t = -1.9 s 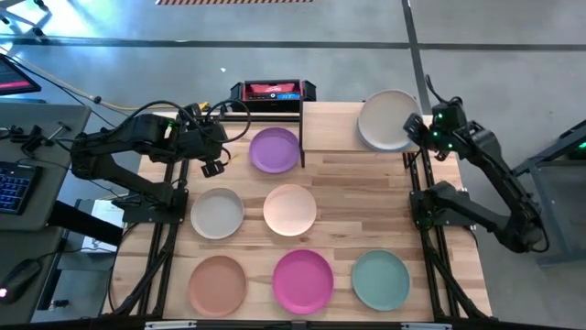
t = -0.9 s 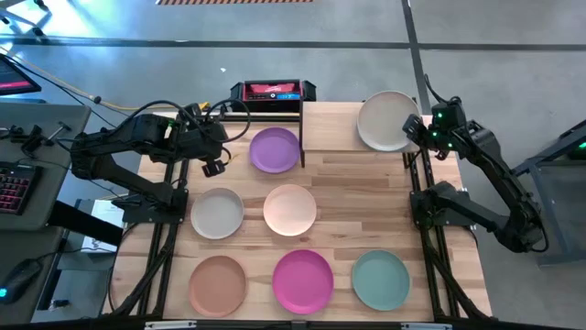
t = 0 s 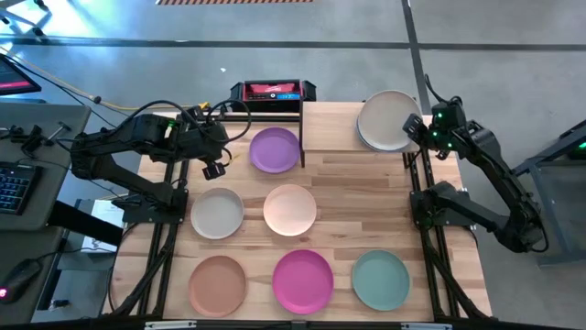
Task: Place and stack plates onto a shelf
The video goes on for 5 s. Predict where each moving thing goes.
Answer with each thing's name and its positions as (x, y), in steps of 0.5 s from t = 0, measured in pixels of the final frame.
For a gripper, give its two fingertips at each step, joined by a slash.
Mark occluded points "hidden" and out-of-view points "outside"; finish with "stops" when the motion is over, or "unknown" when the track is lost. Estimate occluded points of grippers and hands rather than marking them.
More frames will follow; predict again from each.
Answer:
robot's left gripper: (221, 134)/(225, 143) (221, 134)/(225, 143) (221, 134)/(225, 143) (221, 134)/(225, 143) (221, 134)/(225, 143) (221, 134)/(225, 143) (221, 134)/(225, 143) (221, 134)/(225, 143) (222, 134)/(224, 143) (238, 134)/(242, 143) (249, 134)/(253, 143)
robot's right gripper: (409, 136)/(409, 136) (409, 136)/(409, 136) (407, 136)/(407, 136) (404, 133)/(410, 137) (407, 135)/(414, 141) (405, 133)/(412, 138) (395, 140)/(401, 143) (386, 151)/(392, 154) (376, 160)/(381, 162) (372, 166)/(376, 167) (369, 170)/(373, 170)

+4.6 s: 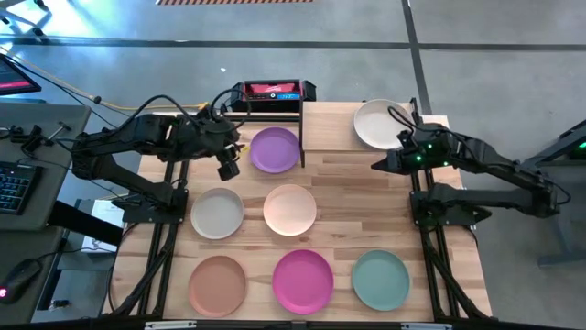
purple plate: (275, 149) (275, 149) (275, 149) (275, 149) (275, 149) (275, 149) (275, 149) (273, 148) (269, 147) (261, 139) (260, 137)
robot's left gripper: (241, 134)/(245, 143) (252, 134)/(255, 143) (253, 151)/(253, 159) (255, 157)/(254, 165) (260, 163)/(258, 170) (261, 165)/(259, 172) (260, 163)/(258, 170) (260, 166)/(260, 167) (261, 165)/(261, 165) (254, 161)/(254, 161) (249, 154)/(249, 155)
robot's right gripper: (371, 167)/(376, 168) (368, 171)/(373, 171) (367, 176)/(372, 176) (364, 179)/(369, 178) (362, 180)/(368, 179) (362, 180)/(368, 179) (362, 180)/(368, 179) (362, 180)/(368, 179) (362, 180)/(368, 179) (362, 180)/(368, 179) (362, 176)/(367, 174)

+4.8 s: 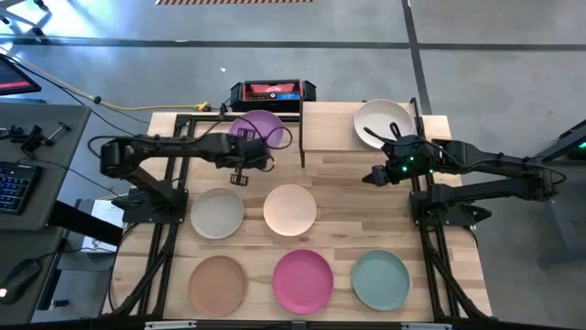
purple plate: (256, 135) (265, 140) (274, 145) (276, 165) (277, 182) (274, 189) (277, 189) (281, 190) stops
robot's left gripper: (250, 156)/(250, 156) (250, 156)/(250, 156) (256, 165)/(256, 165) (261, 180)/(261, 181) (251, 197)/(250, 197) (250, 202)/(249, 202) (252, 201)/(252, 201) (258, 203)/(257, 203) (259, 202)/(259, 202) stops
robot's right gripper: (363, 180)/(368, 179) (356, 172)/(360, 170) (342, 169)/(344, 167) (327, 181)/(330, 180) (316, 190)/(321, 189) (306, 192)/(312, 192) (305, 191)/(311, 191) (305, 188)/(311, 189) stops

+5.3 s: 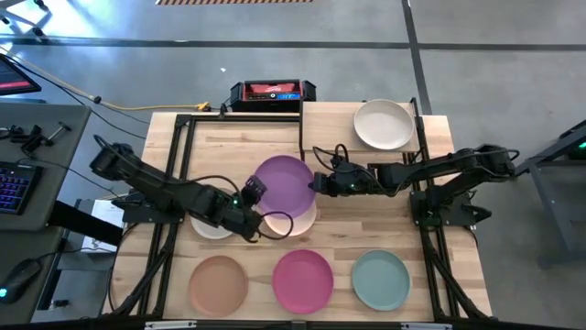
purple plate: (285, 186) (285, 185) (292, 178) (314, 164) (345, 144) (368, 130) (376, 125) (384, 120) (382, 122) stops
robot's left gripper: (262, 193)/(257, 199) (257, 193)/(253, 200) (249, 188)/(246, 196) (242, 175)/(242, 185) (241, 166)/(242, 175) (240, 153)/(241, 162) (238, 145)/(240, 154) stops
robot's right gripper: (309, 185)/(309, 185) (311, 180)/(311, 180) (318, 176)/(318, 176) (337, 165)/(337, 165) (368, 146)/(368, 146) (398, 137)/(398, 137) (410, 133)/(410, 133) (407, 133)/(407, 133) (405, 133)/(405, 133) (405, 130)/(408, 133) (397, 134)/(402, 137)

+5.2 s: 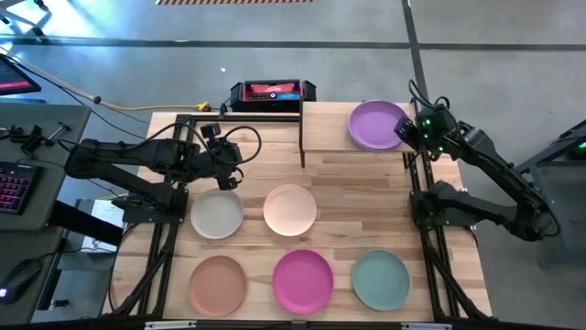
robot's left gripper: (237, 144)/(240, 153) (237, 144)/(240, 153) (239, 149)/(242, 158) (241, 163)/(244, 171) (238, 172)/(241, 180) (228, 181)/(231, 190) (222, 197)/(224, 205) (220, 202)/(222, 211) stops
robot's right gripper: (399, 135)/(403, 139) (402, 136)/(406, 140) (388, 153)/(392, 156) (369, 172)/(373, 174) (342, 196)/(346, 196) (328, 225)/(333, 224) (322, 245)/(327, 243) (320, 255)/(325, 252) stops

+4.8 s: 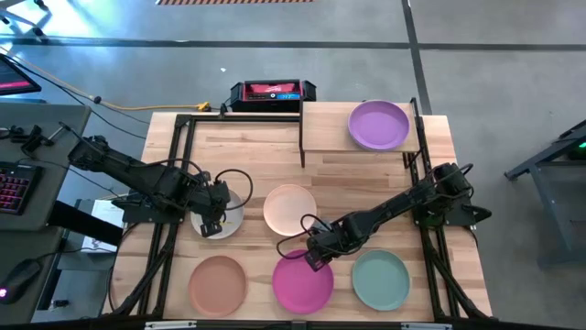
magenta plate: (303, 281) (303, 281) (303, 281) (304, 281) (309, 268) (317, 248) (331, 197) (358, 146) (383, 115) (384, 112) (380, 116)
robot's right gripper: (321, 256)/(324, 253) (320, 259)/(324, 256) (321, 261)/(324, 259) (325, 263)/(325, 263) (331, 255)/(331, 255) (341, 233)/(341, 233) (357, 192)/(357, 192) (388, 152)/(388, 152) (416, 124)/(416, 124) (408, 127)/(408, 127) (404, 129)/(404, 129)

